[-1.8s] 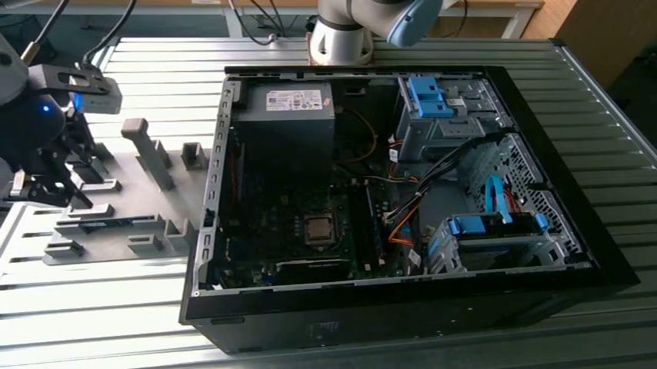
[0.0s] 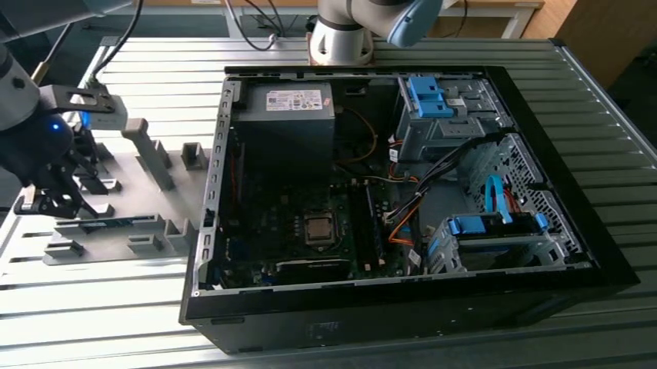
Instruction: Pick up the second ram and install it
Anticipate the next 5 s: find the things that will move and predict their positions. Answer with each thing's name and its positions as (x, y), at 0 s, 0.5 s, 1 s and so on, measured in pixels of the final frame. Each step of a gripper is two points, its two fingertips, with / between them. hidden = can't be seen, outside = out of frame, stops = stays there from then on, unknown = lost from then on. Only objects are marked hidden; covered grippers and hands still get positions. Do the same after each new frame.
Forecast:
gripper: (104, 198)/(95, 221) (105, 199)/(95, 222) (106, 202)/(97, 225) (106, 203)/(98, 226) (106, 203)/(98, 226) (106, 204)/(97, 226) (106, 205)/(98, 228) (108, 207)/(99, 230) (108, 209)/(101, 230) (109, 213)/(103, 230) (110, 215)/(104, 232)

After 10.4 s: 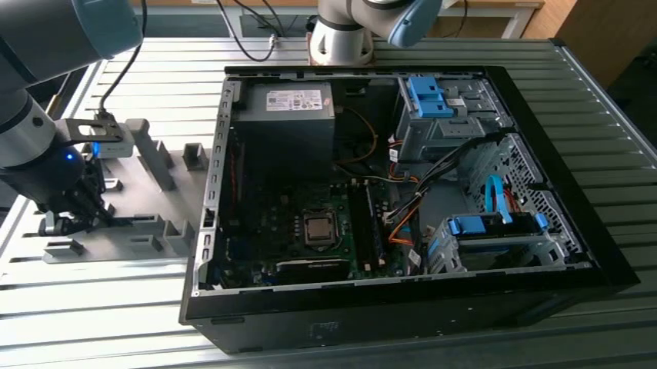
RAM stick: (107, 223) (107, 223) (107, 223) (107, 223) (104, 221) (102, 218) (99, 214) (96, 211) (93, 208) (90, 204) (88, 202)
gripper: (109, 226)/(108, 228) (108, 226)/(108, 228) (108, 226)/(108, 228) (108, 225)/(107, 228) (106, 223)/(105, 226) (103, 220)/(102, 223) (100, 217)/(99, 220) (96, 214)/(96, 216) (93, 211)/(93, 213) (91, 208)/(90, 211) (89, 206)/(88, 209)

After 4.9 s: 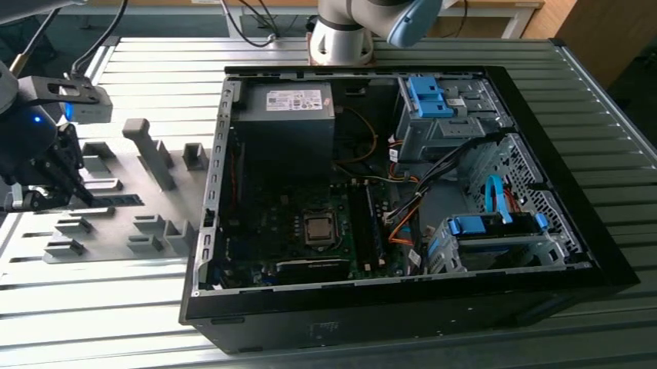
RAM stick: (88, 202) (88, 201) (87, 200) (86, 200) (85, 199) (85, 198) (84, 198) (80, 192) (72, 184) (64, 175) (55, 164)
gripper: (89, 206)/(88, 209) (89, 206)/(88, 209) (88, 206)/(87, 208) (87, 205)/(86, 207) (85, 203)/(84, 206) (85, 203)/(84, 205) (85, 203)/(84, 205) (80, 198)/(79, 200) (71, 189)/(70, 191) (60, 178)/(59, 181) (50, 168)/(49, 171)

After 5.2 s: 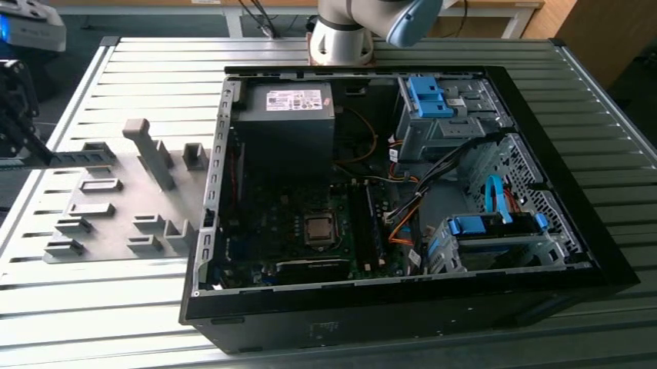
RAM stick: (51, 160) (41, 150) (31, 140) (23, 132) (17, 127) (12, 121) (9, 118) (11, 118) (17, 118) (34, 117) (54, 117)
gripper: (47, 165)/(45, 168) (38, 157)/(37, 159) (29, 148)/(28, 151) (20, 138)/(18, 141) (10, 129)/(8, 131) (7, 126)/(5, 129) (7, 126)/(5, 129) (8, 126)/(6, 128) (14, 126)/(12, 128) (31, 125)/(29, 128) (54, 124)/(53, 127)

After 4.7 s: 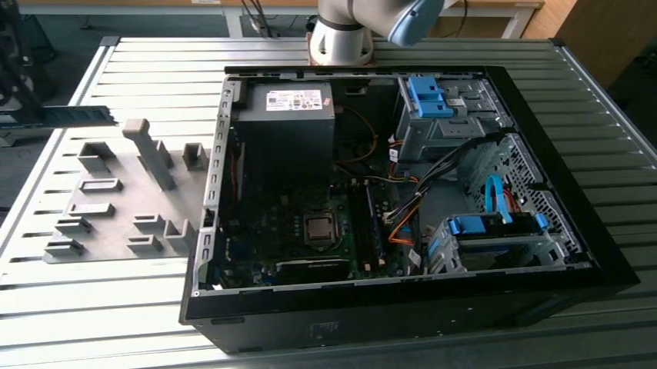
RAM stick: (41, 117) (63, 117) (80, 116) (97, 116) (117, 115) (137, 115) (157, 114) (178, 114) (200, 114) (223, 114) (245, 113)
gripper: (40, 125)/(39, 128) (63, 124)/(62, 127) (82, 124)/(81, 127) (99, 123)/(98, 126) (116, 123)/(115, 126) (134, 123)/(134, 125) (155, 122)/(154, 125) (177, 122)/(176, 124) (199, 121)/(198, 124) (221, 121)/(220, 123) (242, 120)/(242, 123)

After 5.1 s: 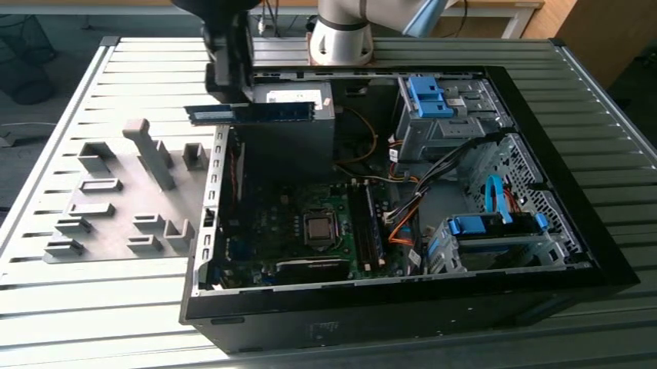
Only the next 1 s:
RAM stick: (249, 113) (262, 113) (270, 113)
gripper: (247, 120)/(246, 123) (258, 120)/(257, 123) (267, 120)/(267, 123)

